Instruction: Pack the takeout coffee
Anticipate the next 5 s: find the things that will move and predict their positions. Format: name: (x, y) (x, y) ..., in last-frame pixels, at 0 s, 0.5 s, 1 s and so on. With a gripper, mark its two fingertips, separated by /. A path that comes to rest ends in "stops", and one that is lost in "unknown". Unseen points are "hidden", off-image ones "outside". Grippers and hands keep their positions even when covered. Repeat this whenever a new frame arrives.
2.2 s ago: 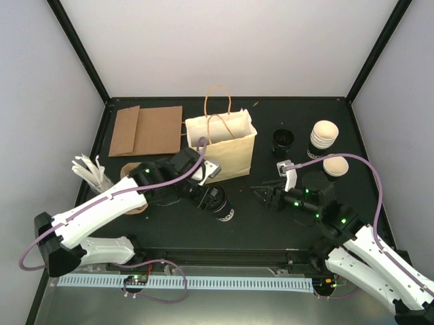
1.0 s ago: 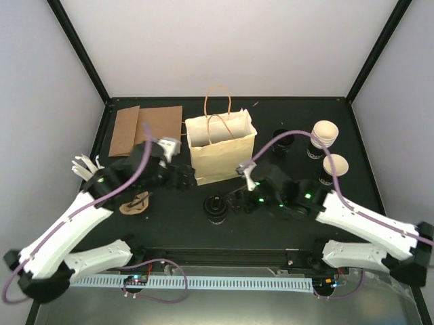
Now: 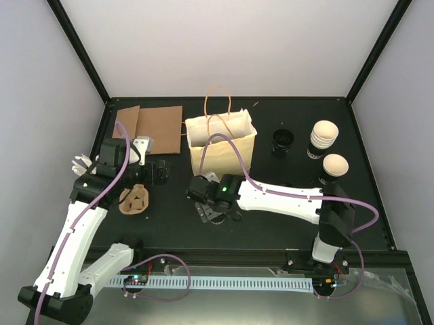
cream paper bag with handles: (221, 146) (221, 146) (221, 146) (221, 147) (221, 148) (220, 149) (222, 164) (224, 183) (225, 195) (227, 200) (230, 200)
black lidded coffee cup: (216, 209) (216, 209) (217, 197) (219, 176) (223, 157) (228, 139) (229, 156) (230, 184) (234, 200) (240, 204) (246, 206)
black lidded coffee cup: hidden hidden hidden hidden hidden (207, 156) (211, 166) (215, 179) (217, 188) (216, 192) (217, 193)
left gripper: (167, 179)/(170, 164) (167, 180)/(170, 164) (172, 167)/(177, 153) (180, 151)/(186, 139) (188, 139)/(193, 130) (197, 127)/(200, 121) (200, 145)/(203, 140) (202, 173)/(205, 168) (202, 189)/(204, 184) (199, 195)/(202, 190) (199, 197)/(201, 193)
right gripper: (203, 218)/(228, 214) (203, 218)/(228, 214) (206, 197)/(224, 206) (212, 171)/(223, 190) (218, 151)/(226, 170) (224, 131)/(229, 151) (226, 148)/(231, 168) (226, 176)/(233, 196) (228, 193)/(240, 207) (232, 201)/(250, 205) (235, 205)/(258, 204)

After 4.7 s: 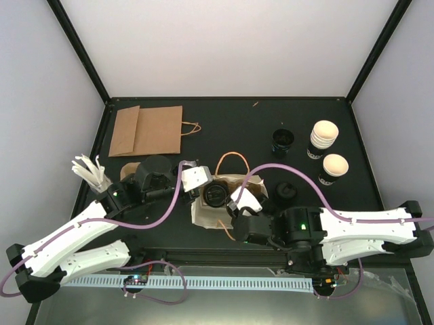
cream paper bag with handles: (228, 201) (233, 200) (233, 200) (234, 201) (235, 202) (236, 203) (238, 204) (240, 207) (241, 209) (239, 205) (239, 205)
black lidded coffee cup: (242, 206) (249, 207) (250, 206) (251, 206) (252, 206) (252, 207) hidden hidden hidden (252, 208) (252, 208)
black lidded coffee cup: (216, 194) (218, 193) (218, 194) (218, 195) (217, 196) (217, 198) hidden hidden hidden (222, 205) (222, 204)
left gripper: (199, 197)/(201, 192) (199, 198)/(201, 193) (199, 199)/(201, 194) (195, 186)/(202, 176) (192, 173)/(203, 157) (203, 161)/(208, 151) (213, 159)/(216, 152) (221, 163)/(225, 157) (229, 167)/(233, 161) (238, 171)/(241, 169) (239, 172)/(242, 170)
right gripper: (233, 204)/(254, 204) (238, 206)/(261, 203) (239, 206)/(262, 202) (240, 206)/(263, 203) (241, 207)/(264, 204) stops

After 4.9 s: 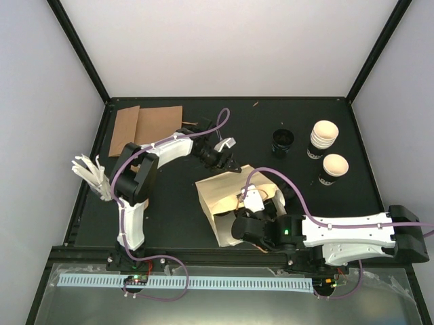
cream paper bag with handles: (239, 205) (239, 206) (239, 205) (238, 203) (237, 200) (231, 189) (226, 172) (222, 166) (218, 163) stops
black lidded coffee cup: (252, 208) hidden hidden hidden hidden hidden (235, 170) (232, 166) (227, 161) stops
black lidded coffee cup: (222, 204) hidden hidden hidden (220, 199) (216, 191) (212, 179) (210, 173) (206, 168) stops
left gripper: (239, 172)/(241, 170) (240, 173)/(243, 171) (240, 173)/(243, 170) (241, 173)/(243, 170) (240, 170)/(243, 167) (227, 146)/(231, 140) (204, 129)/(207, 123) (186, 138)/(189, 123) (181, 149)/(188, 132) (181, 152)/(188, 137) (183, 153)/(191, 140)
right gripper: (241, 210)/(264, 204) (241, 209)/(264, 204) (240, 206)/(263, 200) (239, 203)/(262, 197) (237, 197)/(260, 191) (231, 187)/(253, 179) (225, 175)/(246, 166) (222, 167)/(243, 160) (217, 160)/(237, 153) (220, 155)/(239, 149) (217, 156)/(237, 149)

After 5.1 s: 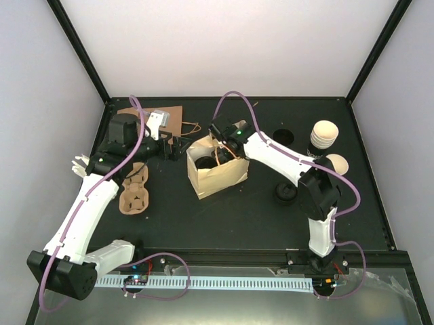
left gripper: (184, 153)/(192, 140) (184, 155)/(193, 143) (188, 155)/(195, 146) (191, 155)/(199, 146) (191, 156)/(199, 148) (192, 154)/(200, 146) (189, 149)/(195, 143) (189, 148)/(195, 141) (192, 149)/(199, 142) (172, 168)/(181, 153) (159, 184)/(163, 169)
right gripper: (216, 156)/(236, 150) (214, 156)/(234, 150) (216, 155)/(235, 148) (215, 155)/(235, 148) (215, 156)/(236, 149) (213, 155)/(237, 149) (214, 153)/(237, 147) (216, 141)/(238, 139) (232, 134)/(243, 136) (255, 144)/(262, 165) (260, 176)/(272, 197)

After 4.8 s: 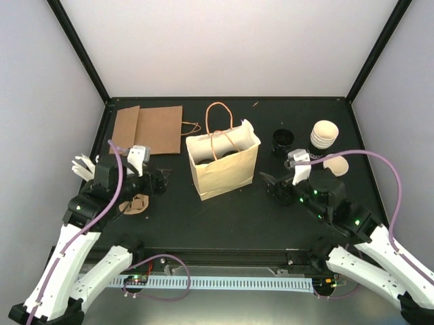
white paper-wrapped straw: (95, 174) (95, 174) hidden hidden hidden hidden (97, 171) (97, 171) (94, 165) (108, 134) (144, 119)
left gripper: (166, 186)/(172, 171) (145, 181)/(146, 167) (120, 171)/(128, 163) (107, 168)/(119, 161) (104, 168)/(116, 161) (102, 166)/(113, 161) (98, 163)/(105, 159) (96, 161)/(100, 159) (90, 153)/(94, 150) (89, 129)/(94, 126) (113, 118)/(118, 117)
right gripper: (260, 173)/(272, 194) (261, 181)/(272, 204) (263, 186)/(276, 210) (264, 189)/(279, 214) (264, 190)/(279, 216) stops

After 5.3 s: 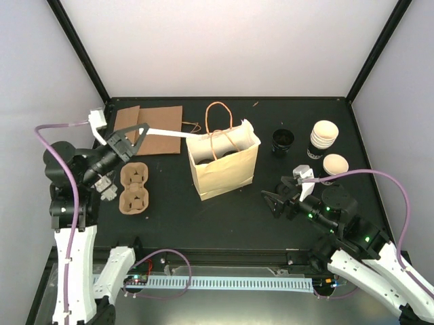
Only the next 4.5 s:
white paper-wrapped straw: (172, 133) (193, 144) (203, 168) stops
white paper-wrapped straw: (102, 176) hidden (102, 176) hidden hidden hidden hidden (104, 170) (124, 145) (148, 136)
left gripper: (143, 127)/(149, 126) (165, 130)/(170, 127) (153, 143)/(161, 121) (128, 156)/(133, 141) (116, 173)/(127, 168) (109, 174)/(119, 169) (106, 171)/(113, 167) (100, 164)/(105, 161) (107, 142)/(112, 141) (124, 132)/(128, 132)

